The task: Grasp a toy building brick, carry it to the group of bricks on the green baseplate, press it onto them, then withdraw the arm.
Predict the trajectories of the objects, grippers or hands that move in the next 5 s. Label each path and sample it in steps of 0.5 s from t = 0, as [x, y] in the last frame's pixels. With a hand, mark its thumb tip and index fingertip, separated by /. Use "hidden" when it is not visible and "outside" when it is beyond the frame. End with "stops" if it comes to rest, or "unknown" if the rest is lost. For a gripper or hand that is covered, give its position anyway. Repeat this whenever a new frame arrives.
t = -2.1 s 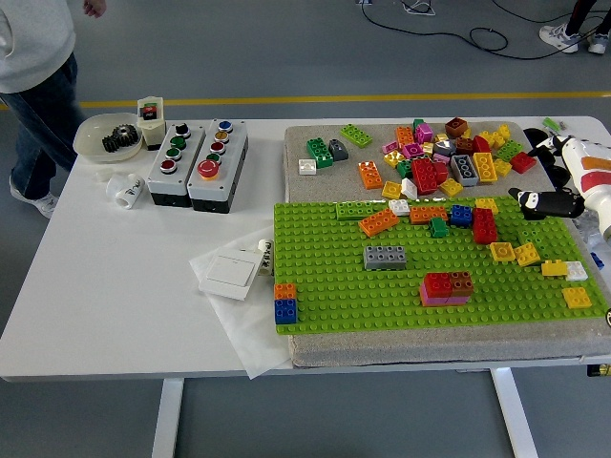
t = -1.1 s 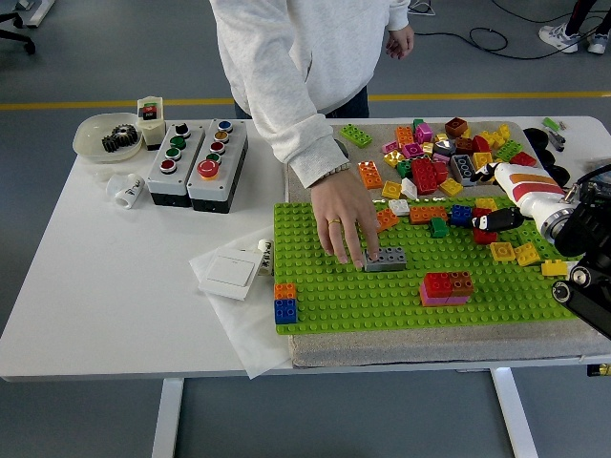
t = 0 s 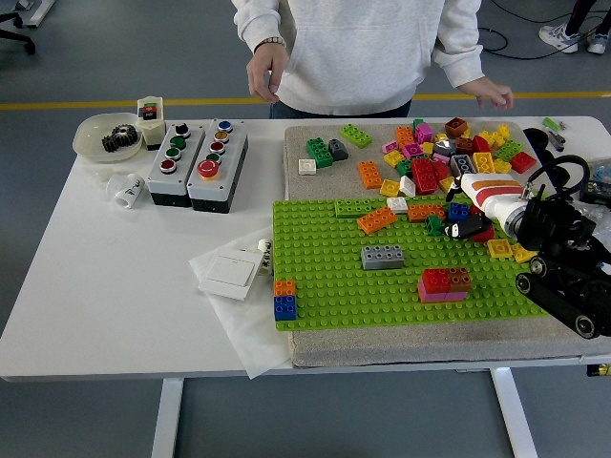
blue square toy brick: [459, 212] [459, 212] [459, 212] [459, 212] [459, 212] [461, 213] [462, 210] [451, 208] [430, 248] [436, 261] [438, 267]
white and black robot hand: [442, 229]/[448, 199] [453, 222]/[459, 198] [453, 220]/[460, 196] [452, 223]/[460, 198] [453, 226]/[462, 204] [453, 222]/[465, 205] [455, 218]/[466, 200] [446, 218]/[453, 196] [425, 260]/[428, 235] [431, 272]/[433, 247] [434, 279]/[435, 254]
human hand on the left: [273, 92]/[276, 100] [281, 80]/[285, 87] [273, 79]/[279, 87] [258, 99]/[258, 103] [250, 123]/[233, 120] stops
human hand on the right: [480, 106]/[500, 108] [480, 114]/[501, 115] [485, 116]/[508, 118] stops

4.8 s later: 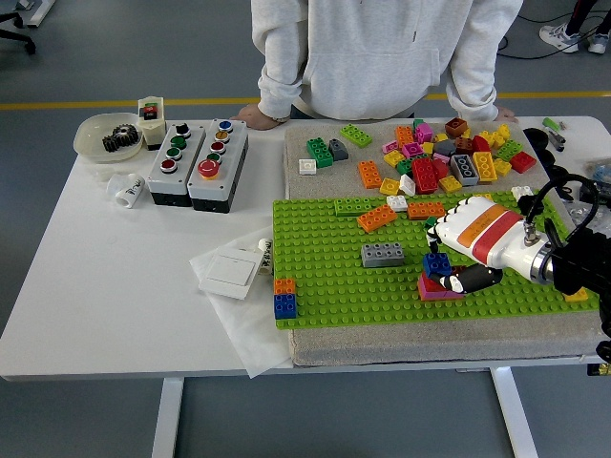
white and black robot hand: [432, 277]/[434, 252] [436, 281]/[437, 257] [437, 282]/[438, 257] [436, 283]/[437, 257] [436, 283]/[438, 258] [440, 283]/[438, 258] [439, 285]/[432, 255] [438, 285]/[427, 245] [436, 261]/[440, 201] [450, 250]/[464, 203] [465, 263]/[484, 233]

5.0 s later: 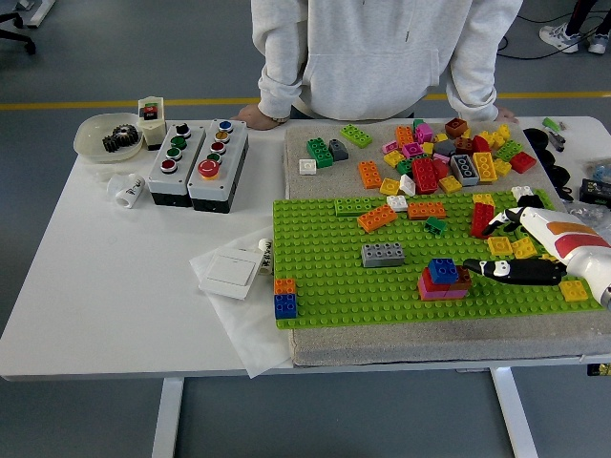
white and black robot hand: [465, 263]/[484, 233] [465, 284]/[483, 254] [438, 261]/[453, 232] [423, 283]/[436, 254] [416, 300]/[428, 270] [411, 310]/[422, 281] [405, 309]/[414, 279] stops
human hand on the right: [489, 117]/[510, 121] [489, 117]/[510, 121] [427, 138]/[447, 158] [406, 164]/[429, 186] [398, 175]/[423, 198] stops

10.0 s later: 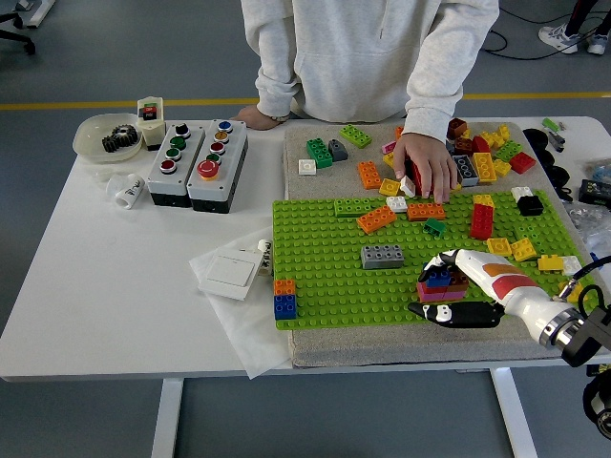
white and black robot hand: [409, 307]/[420, 280] [409, 306]/[420, 279] [414, 284]/[426, 256] [447, 207]/[457, 186] [487, 161]/[505, 135] [520, 158]/[525, 138] [533, 159]/[522, 158] [532, 156]/[519, 159] [529, 154]/[515, 159] [519, 156]/[519, 155] [506, 173]/[537, 147]
human hand on the left: [249, 124]/[232, 120] [249, 124]/[232, 120] [249, 124]/[232, 120] [206, 90]/[209, 98] outside outside outside outside outside outside outside
human hand on the right: [399, 176]/[425, 197] [399, 176]/[425, 197] [398, 175]/[422, 198] [393, 143]/[429, 164] [118, 37]/[122, 47] outside outside outside outside outside outside

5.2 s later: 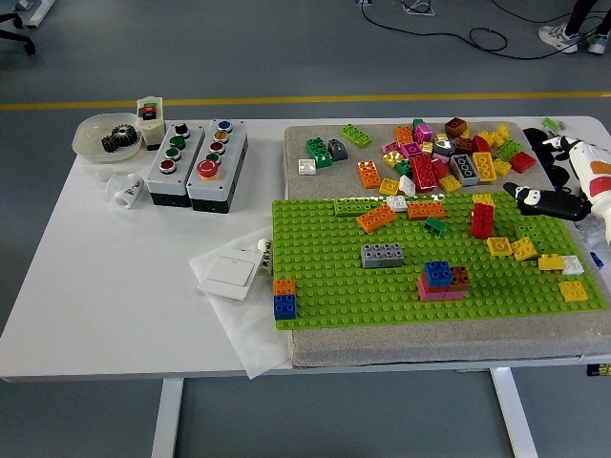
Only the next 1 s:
white and black robot hand: [504, 186]/[543, 143] [533, 223]/[533, 183] [514, 201]/[533, 164]

